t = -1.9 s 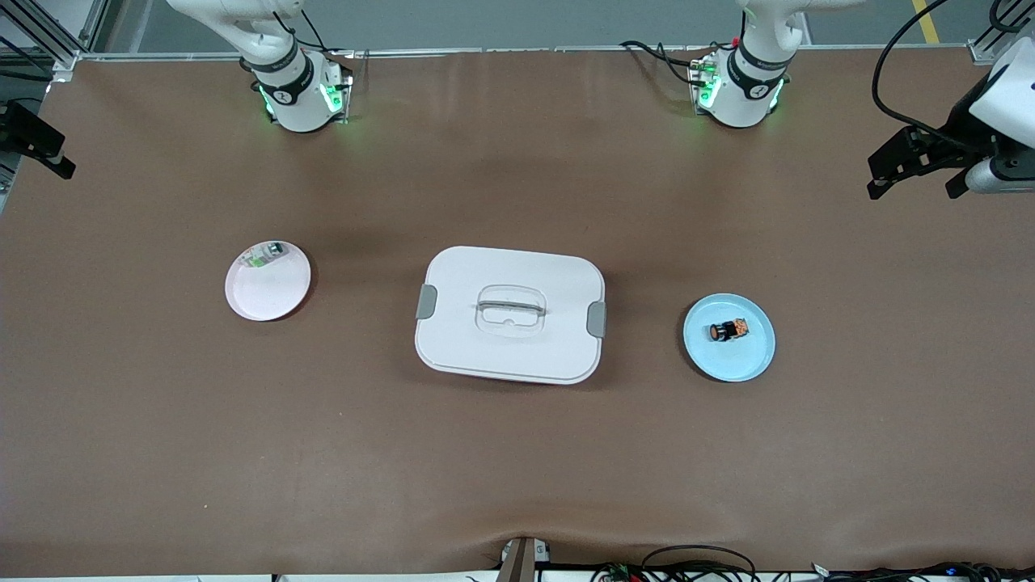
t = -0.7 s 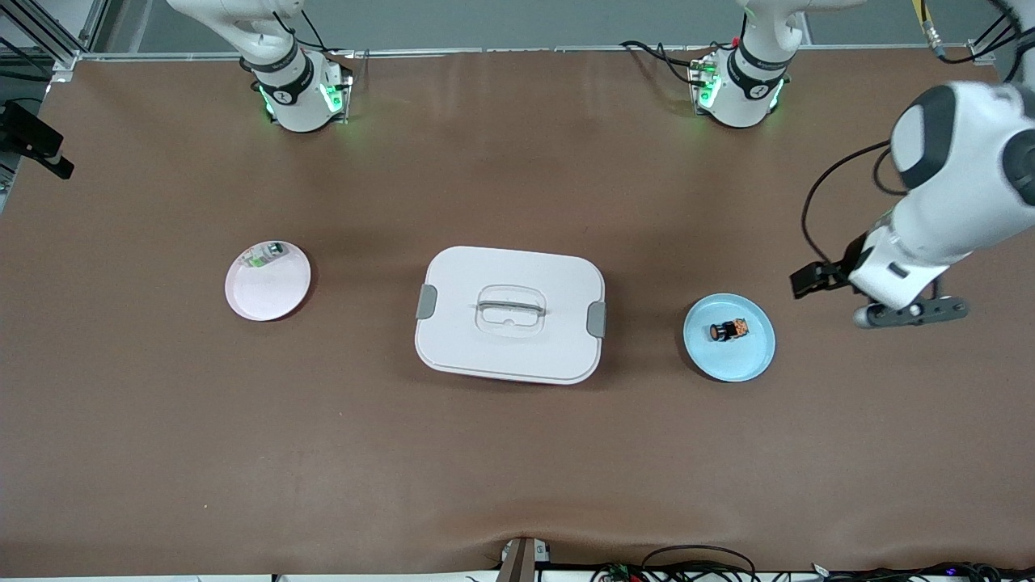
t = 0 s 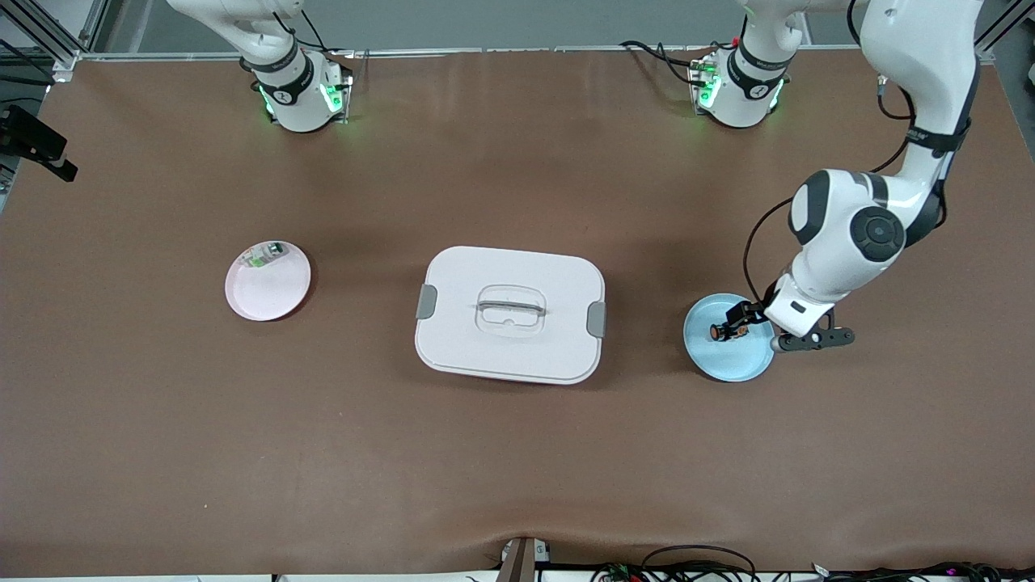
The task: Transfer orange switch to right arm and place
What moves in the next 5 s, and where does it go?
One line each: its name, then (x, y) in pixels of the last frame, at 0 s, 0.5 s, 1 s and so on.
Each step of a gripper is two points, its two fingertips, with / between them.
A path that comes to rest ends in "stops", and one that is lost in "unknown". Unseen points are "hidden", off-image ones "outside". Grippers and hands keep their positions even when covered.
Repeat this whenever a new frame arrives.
orange and black switch: (729, 330) (729, 330) (729, 330) (730, 329) (737, 316) (704, 298) (635, 277) (552, 255) (490, 228) (461, 218) (448, 213)
robot's left gripper: (735, 328)/(779, 323) (717, 333)/(758, 329) (710, 337)/(747, 332) (714, 336)/(744, 333) (724, 326)/(759, 323) (690, 311)/(727, 302) (617, 287)/(649, 269) (536, 275)/(561, 247) (475, 248)/(496, 216) (450, 241)/(469, 207) (434, 238)/(451, 203)
robot's right gripper: (1, 175)/(72, 176) (5, 178)/(76, 178) (20, 192)/(88, 192) (25, 192)/(93, 192) (46, 190)/(112, 188) (152, 188)/(199, 183) (259, 184)/(299, 182) (341, 179)/(375, 180) (379, 199)/(412, 202) (401, 209)/(435, 214) (415, 206)/(450, 210)

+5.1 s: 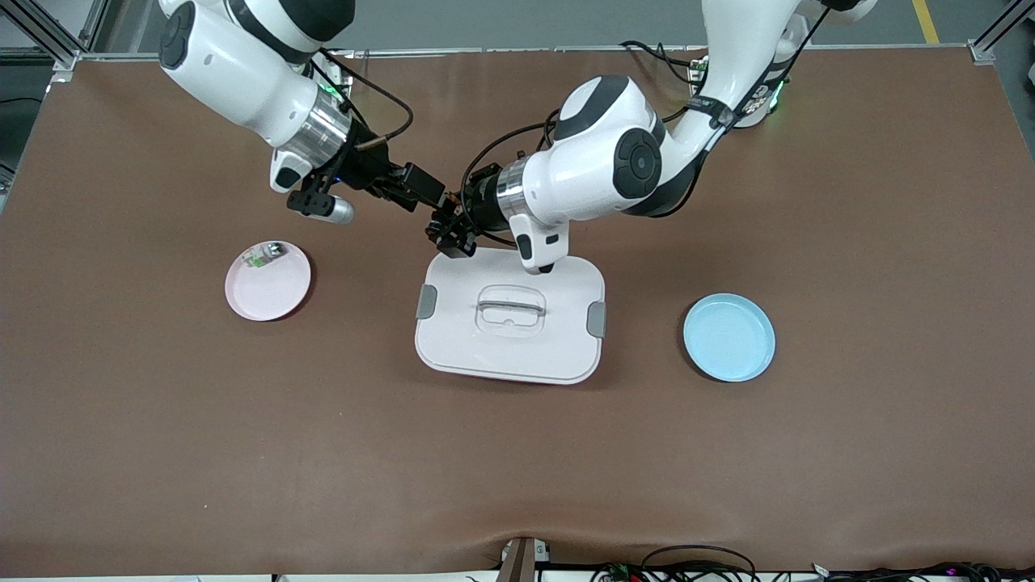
orange and black switch: (446, 212) (444, 210) (442, 208) (441, 205) (425, 206) (347, 224) (270, 242) (225, 272) (220, 289) (236, 290) (255, 281)
robot's left gripper: (433, 238)/(450, 202) (431, 236)/(447, 200) (429, 235)/(445, 199) (428, 234)/(444, 198) (435, 247)/(456, 197) (542, 312)/(562, 264) (667, 331)/(708, 294) (780, 310)/(839, 287) (845, 285)/(915, 272) (885, 232)/(955, 225) (884, 215)/(952, 208)
robot's right gripper: (416, 207)/(452, 211) (427, 203)/(464, 207) (437, 207)/(463, 211) (444, 210)/(459, 211) (441, 211)/(455, 213) (354, 214)/(371, 208) (253, 236)/(270, 224) (211, 280)/(223, 265) (208, 296)/(217, 281) (227, 300)/(234, 286) (244, 289)/(250, 275)

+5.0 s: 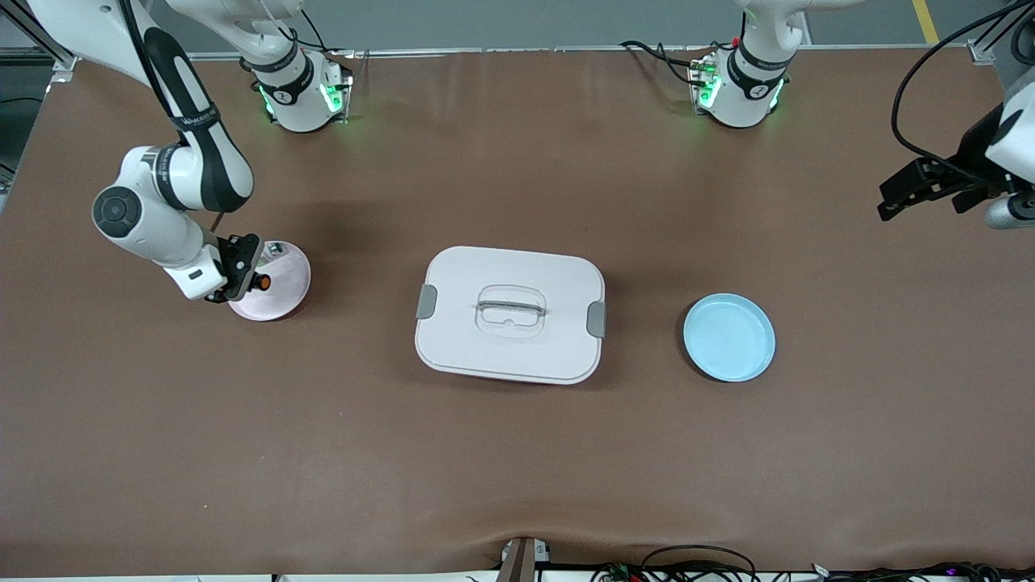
robot's right gripper: (244, 289)/(250, 275) (258, 287)/(263, 273) (263, 289)/(268, 275) (258, 299)/(270, 268) (231, 295)/(251, 256) (187, 286)/(232, 270) (148, 298)/(198, 295) (95, 292)/(151, 290) (47, 229)/(113, 228) (32, 191)/(100, 191) (13, 186)/(83, 189)

